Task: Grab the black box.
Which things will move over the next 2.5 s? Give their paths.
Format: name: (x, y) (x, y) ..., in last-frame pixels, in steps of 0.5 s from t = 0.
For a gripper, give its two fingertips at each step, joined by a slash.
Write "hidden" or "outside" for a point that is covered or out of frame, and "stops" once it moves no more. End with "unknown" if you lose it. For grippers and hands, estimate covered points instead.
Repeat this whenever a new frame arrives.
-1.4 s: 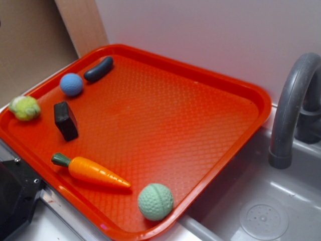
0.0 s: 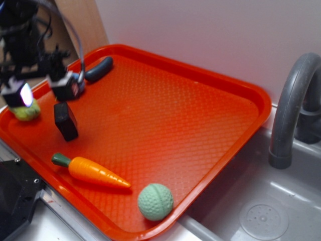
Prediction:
black box: (66, 121) (66, 122) (66, 123) (72, 120) (79, 109) (61, 90)
black robot gripper: (25, 104)/(62, 97) (35, 114)/(69, 111) (46, 125)/(77, 125) (59, 125)/(85, 128) (68, 116)/(92, 117) (48, 96)/(72, 97)

